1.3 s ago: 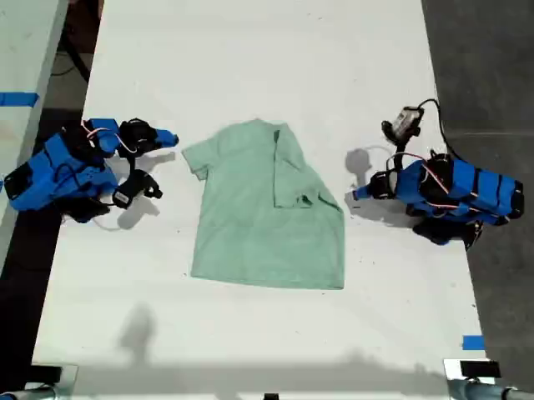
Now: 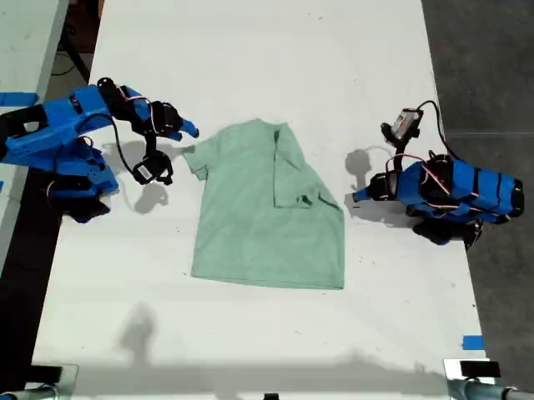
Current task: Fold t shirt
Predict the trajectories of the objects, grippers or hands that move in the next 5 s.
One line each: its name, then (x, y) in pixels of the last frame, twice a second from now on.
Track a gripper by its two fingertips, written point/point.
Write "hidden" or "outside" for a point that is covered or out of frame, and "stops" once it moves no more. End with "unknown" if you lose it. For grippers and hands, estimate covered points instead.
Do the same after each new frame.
green t-shirt: (264, 213) (264, 213) (265, 213) (268, 219) (271, 224) stops
robot's left gripper: (185, 134)/(194, 132) (190, 148)/(199, 148) (202, 146)/(202, 146) (257, 140)/(257, 140) (269, 168)/(284, 171) (223, 127)/(225, 127) (192, 143)/(192, 143) (184, 143)/(184, 143) stops

